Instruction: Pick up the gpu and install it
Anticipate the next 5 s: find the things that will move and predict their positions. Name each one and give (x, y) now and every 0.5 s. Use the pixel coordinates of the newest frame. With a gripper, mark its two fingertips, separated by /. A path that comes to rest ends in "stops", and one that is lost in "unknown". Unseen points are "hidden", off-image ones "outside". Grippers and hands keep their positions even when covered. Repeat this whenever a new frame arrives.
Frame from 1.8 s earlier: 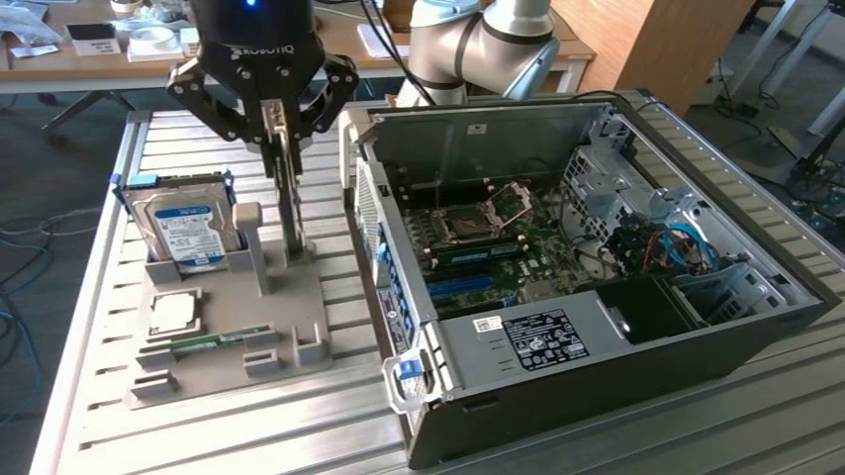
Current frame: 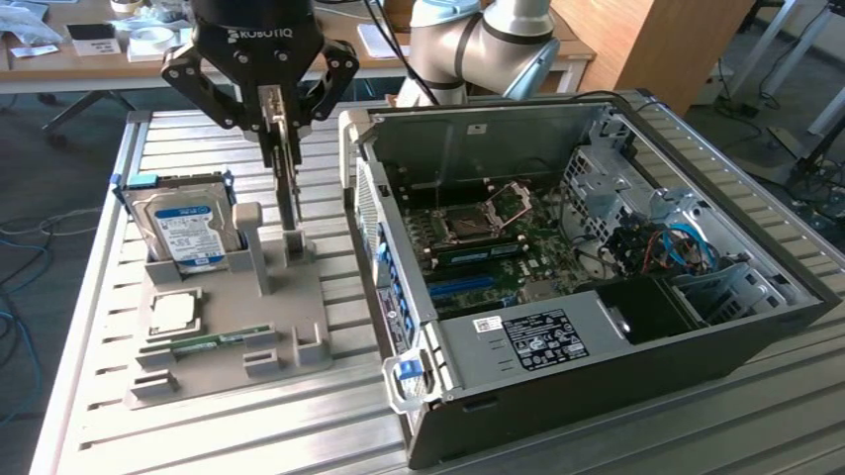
graphics card with fan: (285, 170) (284, 164) (283, 156) (283, 150) (283, 150) (288, 150) (297, 149) (306, 148) (315, 147) (324, 145) (334, 144)
gripper: (293, 163)/(273, 165) (293, 160)/(273, 162) (292, 150)/(271, 152) (292, 146)/(271, 149) (292, 146)/(270, 148) (293, 146)/(272, 148) (300, 145)/(279, 147) (311, 144)/(290, 146) (321, 143)/(301, 145) (332, 142)/(312, 144) (341, 140)/(322, 142)

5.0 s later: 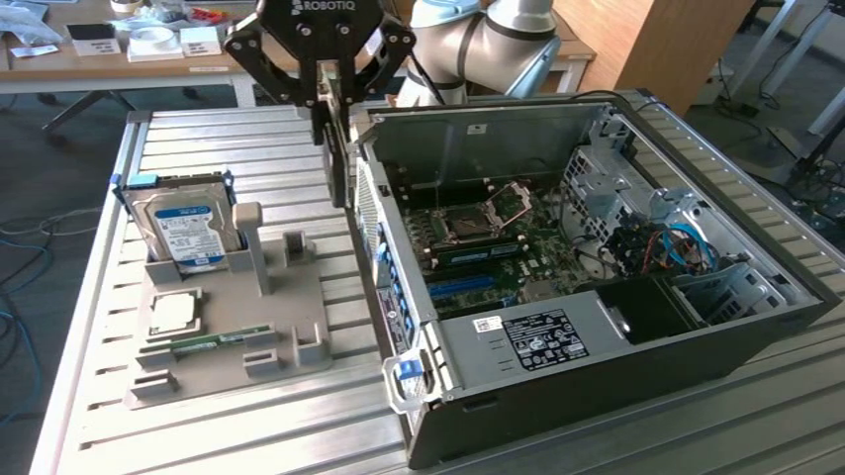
graphics card with fan: (334, 144) (343, 143) (352, 142) (362, 141) (371, 139) (382, 138) (393, 137) (404, 136) (415, 135) (427, 133) (438, 132)
gripper: (341, 140)/(322, 142) (350, 139)/(331, 141) (358, 138)/(339, 140) (367, 137)/(347, 139) (375, 136)/(356, 138) (383, 135)/(364, 137) (394, 133)/(376, 135) (405, 131)/(387, 133) (417, 130)/(400, 131) (430, 128)/(413, 130) (442, 126)/(425, 128)

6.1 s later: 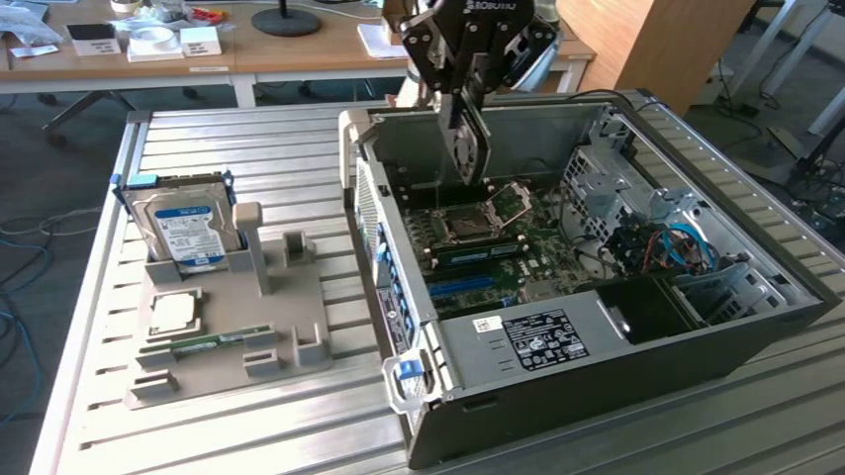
graphics card with fan: (465, 129) (474, 128) (483, 127) (489, 126) (490, 125) (491, 125) (496, 125) (504, 124) (513, 123) (521, 122) (526, 121)
gripper: (466, 123)/(449, 124) (475, 122)/(459, 123) (485, 120)/(469, 122) (490, 120)/(474, 121) (490, 120)/(474, 121) (490, 120)/(474, 121) (496, 119)/(480, 121) (504, 119)/(488, 120) (511, 118)/(496, 120) (518, 117)/(502, 119) (531, 116)/(516, 118)

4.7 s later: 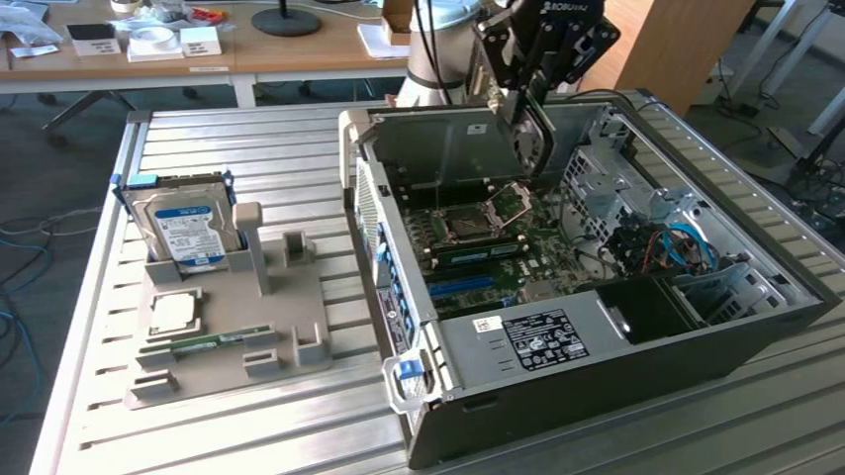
graphics card with fan: (524, 121) (527, 121) (529, 121) (532, 121) (536, 121) (540, 120) (544, 119) (546, 119) (547, 119) (555, 118) (562, 117)
gripper: (522, 117)/(506, 118) (531, 116)/(516, 118) (531, 116)/(516, 118) (532, 116)/(517, 118) (536, 116)/(521, 117) (543, 115)/(528, 117) (548, 115)/(533, 116) (548, 115)/(533, 116) (548, 115)/(533, 116) (555, 114)/(540, 116) (565, 113)/(550, 115)

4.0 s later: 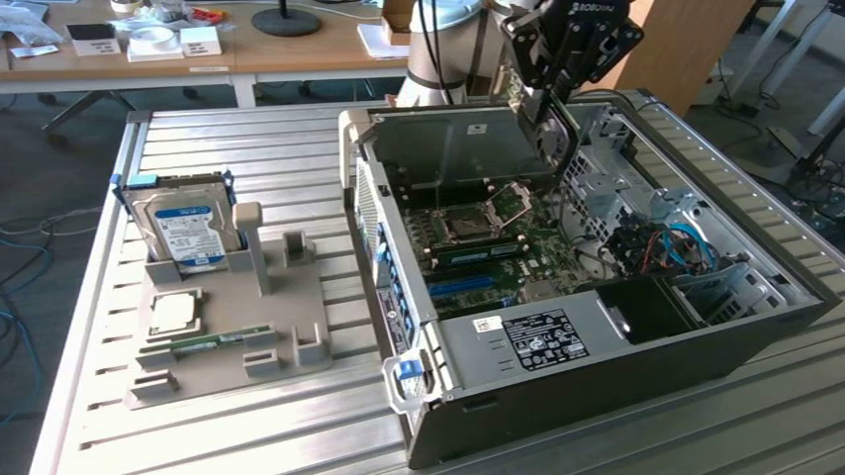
graphics card with fan: (547, 119) (555, 118) (562, 117) (570, 116) (580, 115) (588, 115) (591, 114) (598, 113) (608, 111) stops
gripper: (548, 115)/(533, 116) (555, 114)/(540, 116) (565, 113)/(550, 115) (578, 112)/(564, 114) (589, 111)/(575, 113) (591, 111)/(577, 112) (593, 111)/(579, 112) (604, 110)/(590, 111) (614, 109)/(601, 110) (621, 109)/(608, 110) (621, 109)/(608, 110)

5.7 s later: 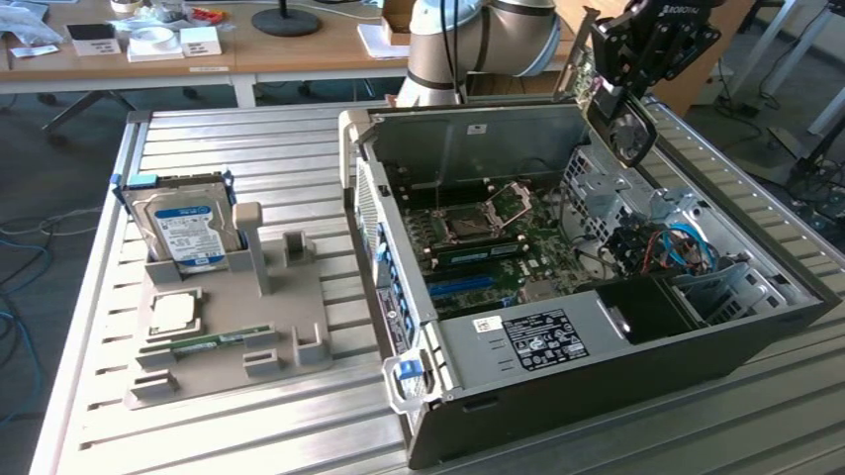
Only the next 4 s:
graphics card with fan: (614, 111) (613, 111) (612, 111) (609, 110) (606, 109) (603, 109) (601, 109) stops

